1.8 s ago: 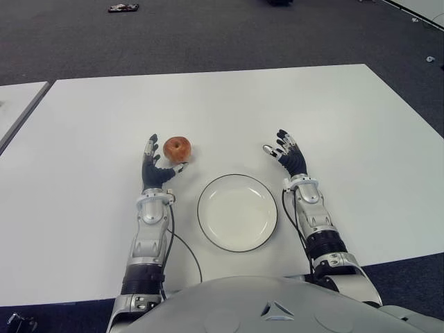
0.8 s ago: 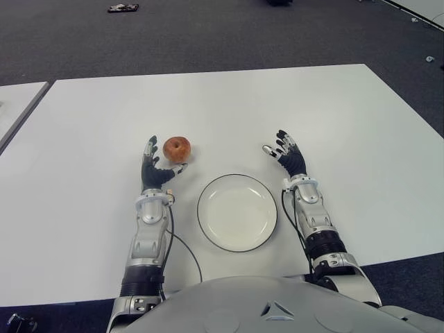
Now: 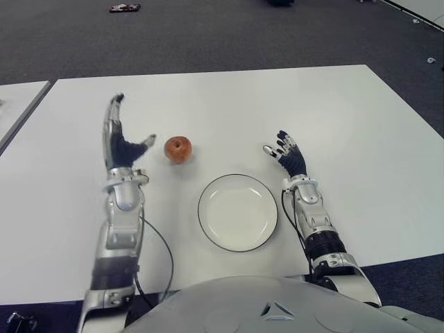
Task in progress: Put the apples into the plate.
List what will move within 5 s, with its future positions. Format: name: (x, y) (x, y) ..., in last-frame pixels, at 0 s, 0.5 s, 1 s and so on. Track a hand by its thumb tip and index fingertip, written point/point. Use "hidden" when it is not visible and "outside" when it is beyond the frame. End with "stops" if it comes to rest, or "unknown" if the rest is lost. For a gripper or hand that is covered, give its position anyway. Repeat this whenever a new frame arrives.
hand on the left: (155, 135)/(122, 94) (152, 118)/(130, 69) (158, 110)/(149, 58) (175, 122)/(175, 75) (193, 134)/(201, 93) (199, 143)/(210, 104) (199, 152)/(207, 113) (189, 155)/(197, 119) (186, 153)/(194, 120) (182, 152)/(194, 125) (181, 155)/(194, 129)

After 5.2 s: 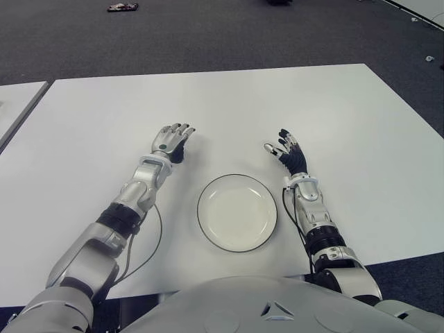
hand on the left: (182, 157)/(195, 130) (184, 160)/(195, 130) (185, 160)/(194, 129) (185, 158)/(192, 128) (181, 159)/(186, 128) (177, 160)/(183, 128) (174, 160)/(180, 129) (172, 160)/(177, 130) (171, 160)/(176, 130) (172, 159)/(177, 131) (179, 153)/(178, 130)

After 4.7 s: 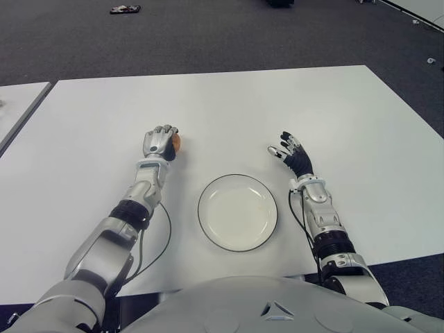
red apple: (168, 143) (170, 143) (171, 144) (173, 145) (174, 143) (179, 140) (187, 135) (184, 129) (182, 125) (181, 130) (182, 134)
hand on the left: (173, 156)/(178, 130) (183, 151)/(178, 130) (186, 142)/(178, 131) (181, 127)/(178, 123) (172, 105)/(176, 103) (168, 94)/(177, 92) (170, 99)/(179, 98) (170, 105)/(178, 104) (167, 109)/(175, 108) (162, 106)/(169, 104) (156, 102)/(163, 100)

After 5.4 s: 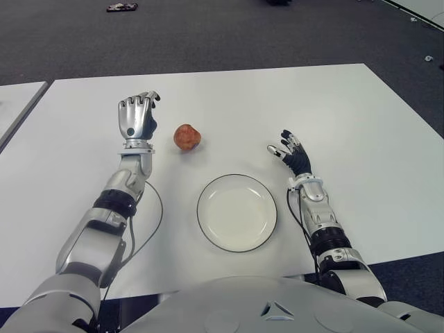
red apple: (187, 137) (185, 142) (176, 145) (182, 142) (179, 144) (178, 145) (179, 145) (180, 144) (182, 143) (185, 139) (183, 135)
hand on the left: (153, 101)/(159, 99) (162, 118)/(160, 86) (173, 114)/(164, 83) (180, 112)/(169, 77) (187, 119)/(174, 78) (181, 135)/(175, 103) (183, 132)/(178, 102) (186, 129)/(180, 101) (191, 131)/(183, 104) (195, 137)/(185, 110) (194, 135)/(183, 108)

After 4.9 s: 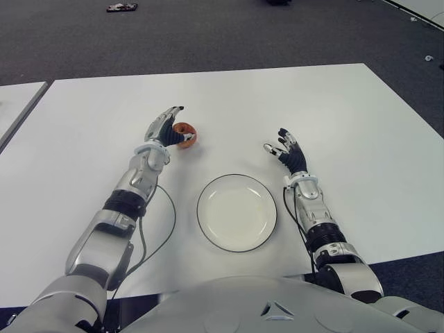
hand on the left: (194, 135)/(183, 108) (194, 136)/(184, 108) (192, 140)/(182, 112) (188, 144)/(179, 118) (188, 145)/(180, 119) (189, 145)/(180, 118) (189, 145)/(181, 118) (189, 144)/(182, 117) (189, 141)/(185, 113) (190, 137)/(188, 107) (191, 133)/(191, 102)

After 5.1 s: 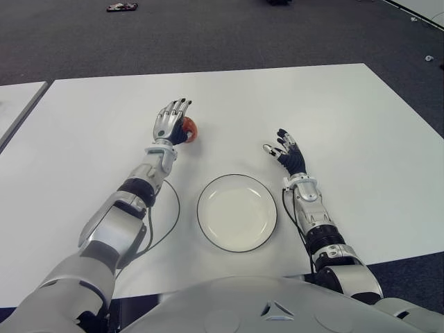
hand on the left: (191, 133)/(191, 101) (189, 135)/(189, 105) (187, 139)/(187, 109) (187, 141)/(187, 111) (187, 143)/(187, 113) (188, 144)/(188, 114) (190, 144)/(190, 114) (191, 144)/(193, 115) (192, 145)/(196, 116) stops

